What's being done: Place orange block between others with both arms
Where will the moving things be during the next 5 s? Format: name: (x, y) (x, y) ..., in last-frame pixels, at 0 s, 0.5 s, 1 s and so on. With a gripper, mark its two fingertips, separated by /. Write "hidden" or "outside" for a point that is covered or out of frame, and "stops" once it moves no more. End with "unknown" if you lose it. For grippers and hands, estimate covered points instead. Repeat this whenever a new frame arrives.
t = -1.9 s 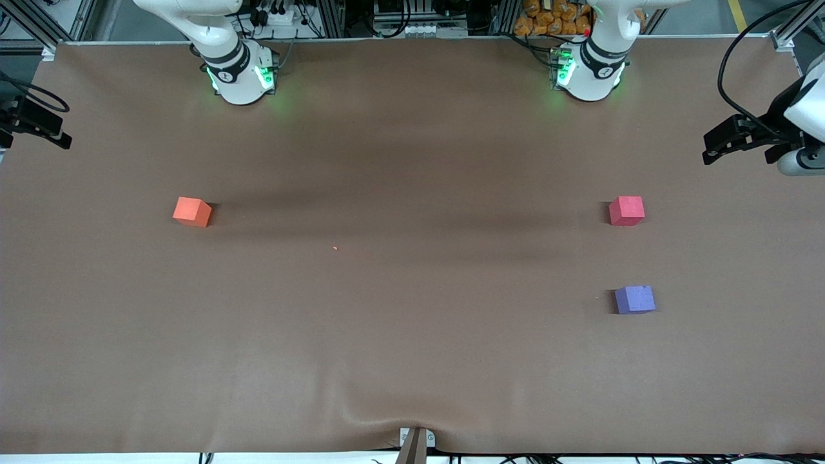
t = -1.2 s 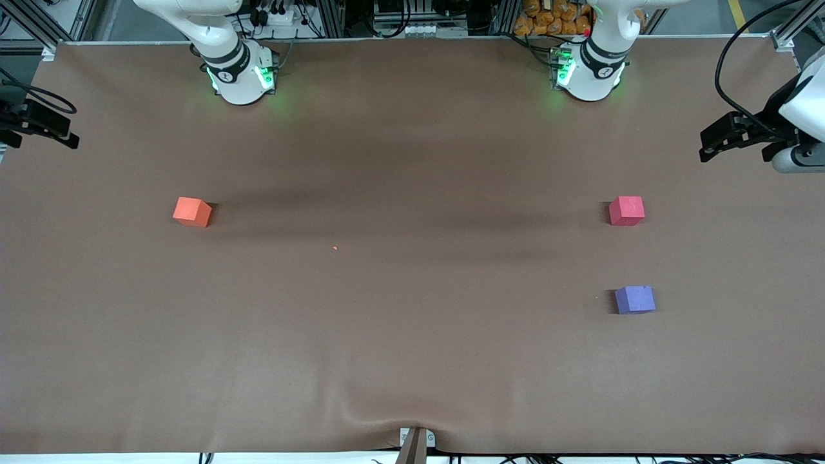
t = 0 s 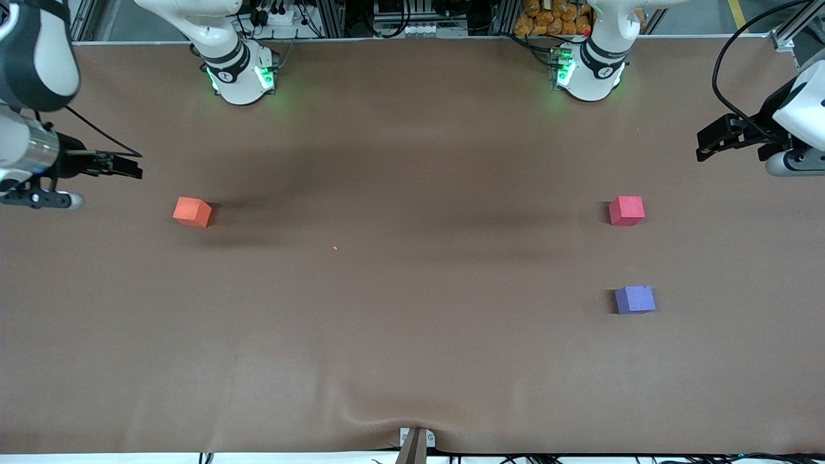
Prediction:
orange block: (192, 211) (192, 211) (192, 211) (192, 211) (192, 211) (192, 211) (192, 222) (230, 243) (299, 251) (365, 239) (406, 238)
robot's right gripper: (100, 172)/(140, 174) (125, 189)/(161, 192) (144, 203)/(178, 206) (158, 209)/(191, 212) (167, 209)/(198, 212) (177, 211)/(202, 213) (179, 220)/(199, 221) (199, 247)/(220, 244) (292, 254)/(313, 249) (350, 239)/(371, 237) (401, 234)/(421, 233)

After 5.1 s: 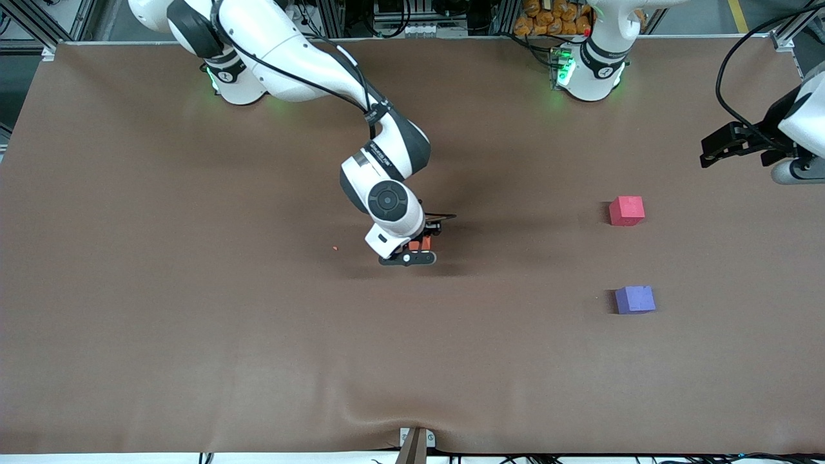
robot's left gripper: (705, 163)/(760, 161) (709, 163)/(765, 161) (679, 172)/(733, 172) (610, 190)/(659, 194) (533, 209)/(579, 213) (467, 227)/(509, 228) (420, 244)/(458, 243) (410, 238)/(445, 237) (412, 237)/(447, 236) (413, 237)/(447, 235) (419, 239)/(439, 236)
robot's right gripper: (406, 235)/(426, 234) (415, 235)/(435, 235) (415, 233)/(448, 231) (389, 239)/(426, 240) (269, 270)/(311, 271) (115, 240)/(162, 240) (14, 167)/(67, 169) (27, 150)/(77, 155) (17, 147)/(70, 153) (16, 135)/(71, 140) (13, 134)/(68, 140)

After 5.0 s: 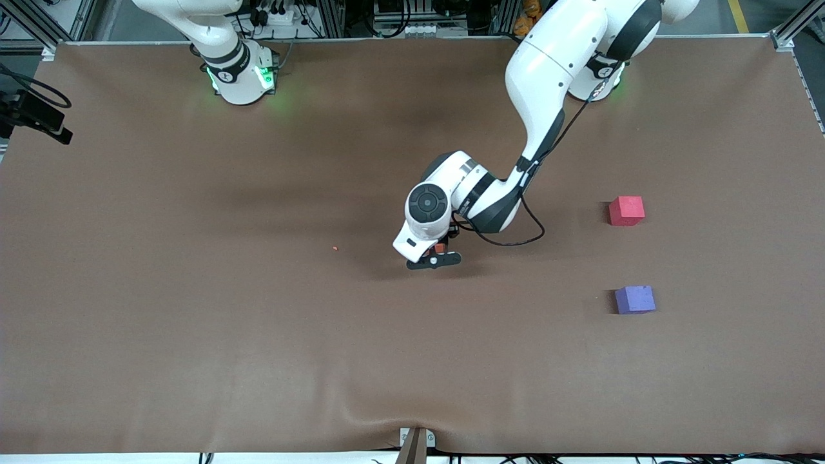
orange block: (432, 240) hidden (624, 245) (637, 247) (639, 251) (633, 253) stops
robot's left gripper: (419, 239)/(439, 236) (466, 257)/(489, 251) (600, 249)/(624, 245) (632, 247)/(654, 246) (630, 250)/(651, 249) (625, 252)/(645, 252) (621, 254)/(641, 254) (617, 256)/(646, 256) (634, 262)/(671, 261) (670, 253)/(713, 251) (705, 237)/(754, 234)
robot's right gripper: (13, 134)/(68, 140) (11, 141)/(67, 146) (10, 141)/(66, 146) (11, 142)/(67, 147) (27, 146)/(82, 150) (17, 157)/(73, 161) (20, 189)/(75, 194) (22, 184)/(77, 189) (32, 178)/(86, 181) (41, 167)/(94, 170) (40, 162)/(94, 165)

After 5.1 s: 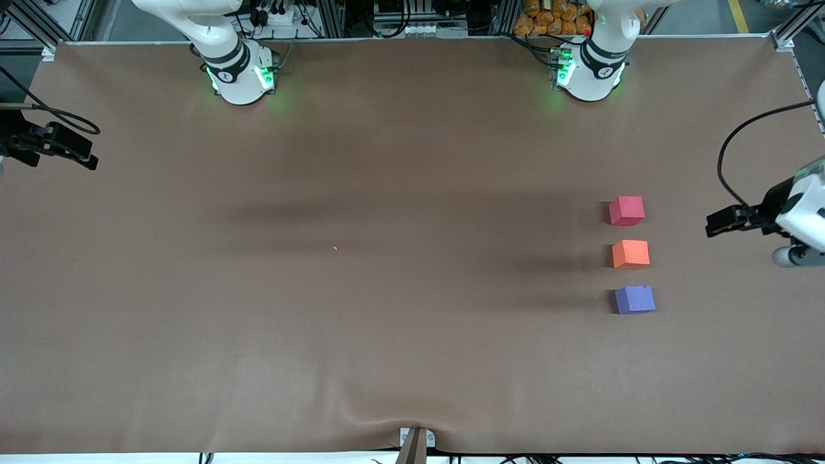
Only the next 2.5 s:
robot's left gripper: (709, 233)/(760, 230) (723, 197)/(777, 195) (695, 163)/(751, 164) (693, 144)/(747, 145) (701, 147)/(755, 146) (705, 144)/(759, 143)

